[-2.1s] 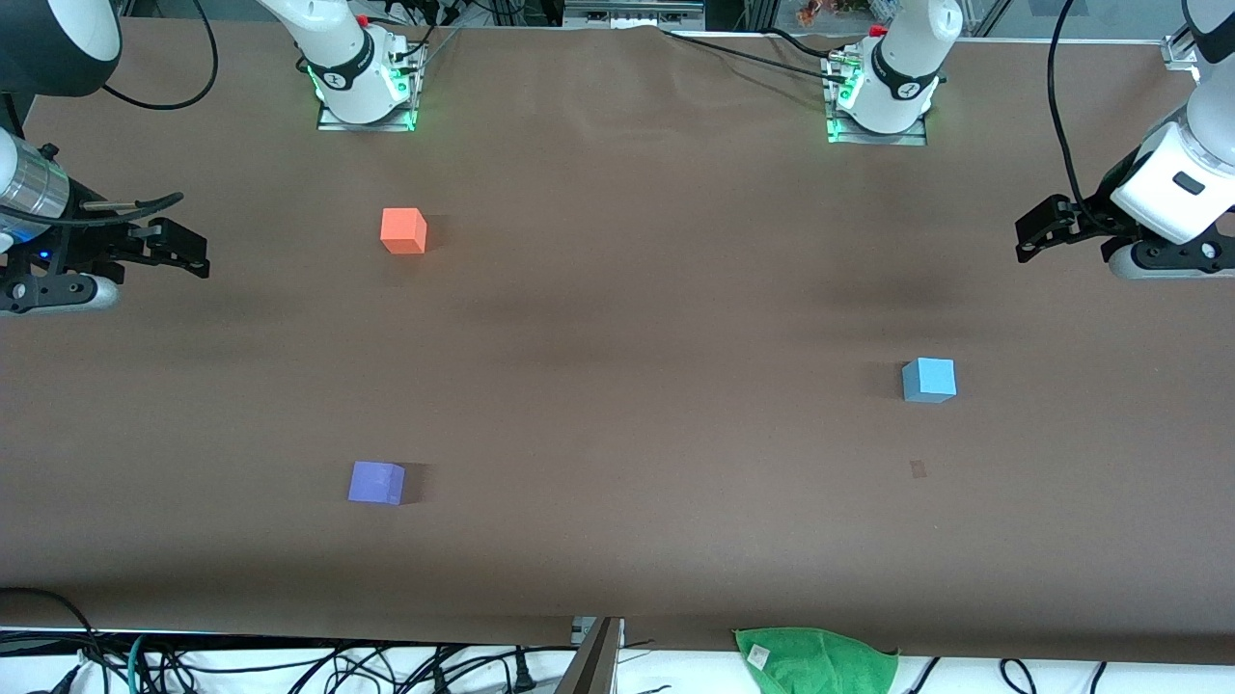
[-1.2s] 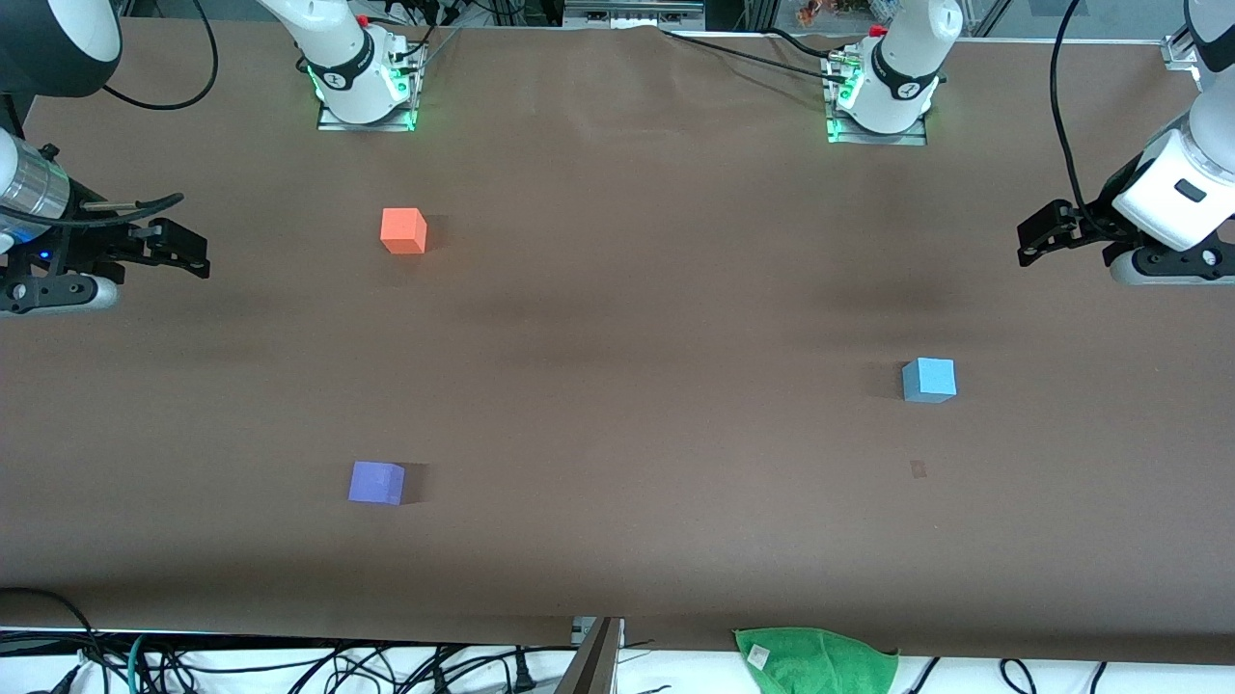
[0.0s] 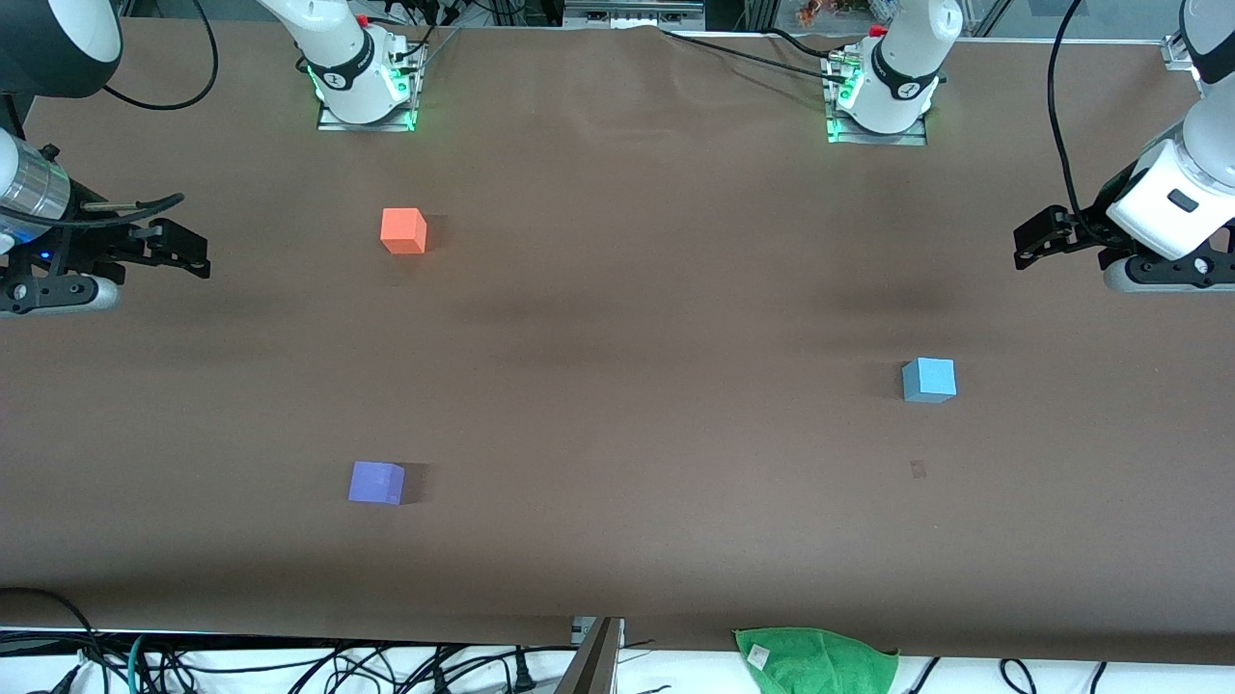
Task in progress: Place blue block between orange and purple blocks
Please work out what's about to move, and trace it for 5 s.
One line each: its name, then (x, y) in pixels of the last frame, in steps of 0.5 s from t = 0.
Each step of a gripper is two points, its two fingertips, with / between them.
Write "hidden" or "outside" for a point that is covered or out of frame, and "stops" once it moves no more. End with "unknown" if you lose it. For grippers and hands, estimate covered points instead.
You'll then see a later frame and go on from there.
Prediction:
light blue block: (928, 380) (928, 380) (928, 380) (928, 380) (928, 380) (917, 383) hidden hidden hidden (617, 335) (617, 335)
robot's left gripper: (1020, 260)/(1097, 259) (1001, 257)/(1074, 256) (943, 342)/(1004, 342) (913, 378)/(967, 380) (906, 374)/(956, 376) (902, 377)/(934, 379) (783, 347)/(817, 351) (615, 320)/(646, 322) (598, 331)/(640, 333) (653, 315)/(712, 313) (850, 306)/(921, 310)
robot's right gripper: (127, 277)/(204, 271) (127, 278)/(204, 272) (125, 278)/(203, 273) (125, 279)/(202, 274) (125, 279)/(202, 274) (125, 279)/(202, 274) (125, 279)/(202, 274) (125, 279)/(202, 274) (137, 284)/(212, 278) (193, 310)/(264, 300) (240, 330)/(307, 318)

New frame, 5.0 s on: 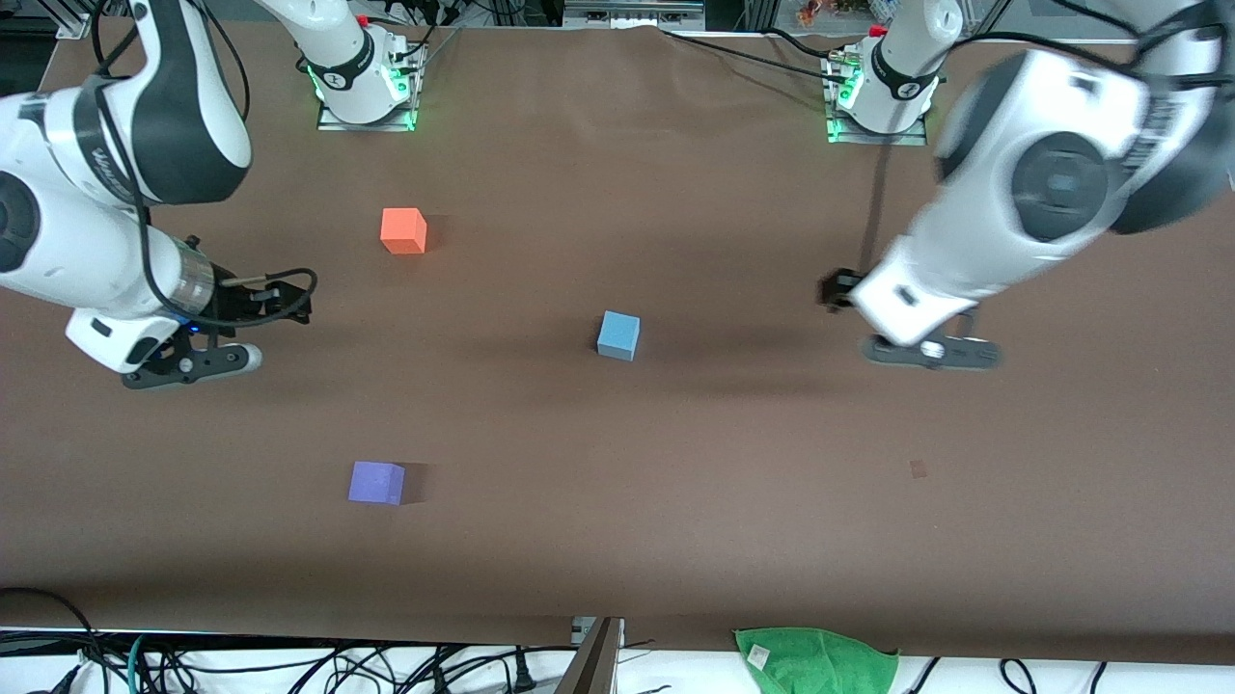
robot's left gripper: (836, 303)/(907, 307) (1008, 281)/(1087, 275) (999, 233)/(1077, 230) stops
robot's right gripper: (236, 329)/(303, 317) (361, 320)/(426, 320) (476, 318)/(534, 331) (546, 320)/(597, 338) (578, 313)/(626, 332) (592, 309)/(638, 326) (594, 313)/(640, 330) (596, 317)/(644, 334) (594, 318)/(640, 335) (593, 318)/(639, 335) (603, 323)/(631, 334)

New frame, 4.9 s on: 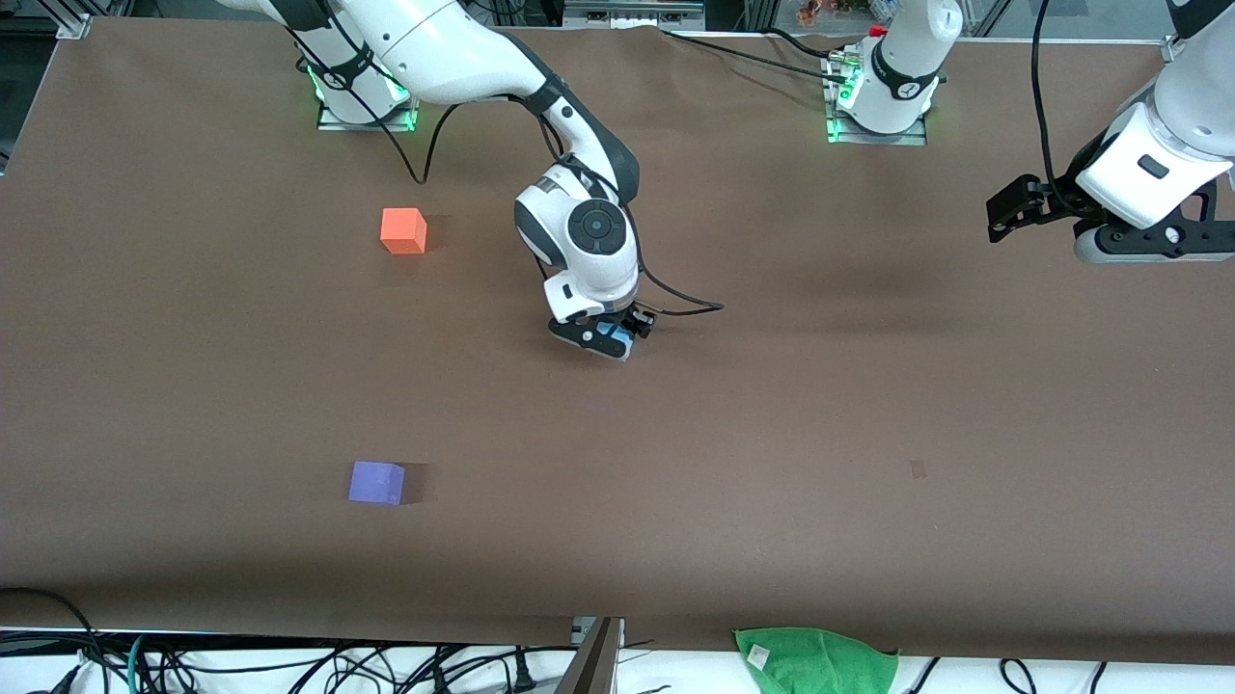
light blue block: (614, 334) (561, 350) (508, 367) (420, 379) (381, 374) (385, 362) (391, 355) stops
robot's right gripper: (601, 322)/(632, 334) (600, 330)/(628, 340) (514, 350)/(546, 355) (388, 372)/(422, 372) (354, 365)/(386, 365) (368, 356)/(398, 356) (375, 347)/(404, 349) (350, 359)/(402, 363) (288, 374)/(350, 369) (231, 365)/(301, 356) (204, 348)/(277, 340)

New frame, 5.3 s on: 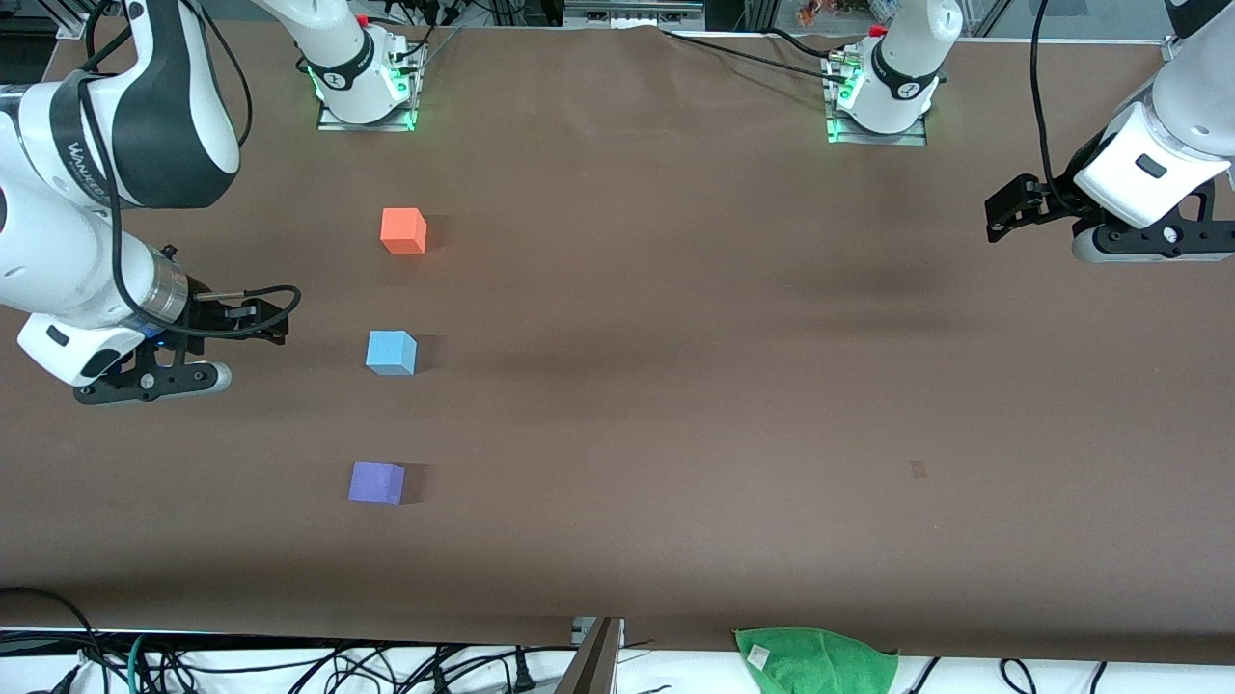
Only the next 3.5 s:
robot's right gripper: (204, 346)/(278, 337) (197, 326)/(271, 317) (128, 275)/(208, 269) (156, 264)/(227, 258) stops

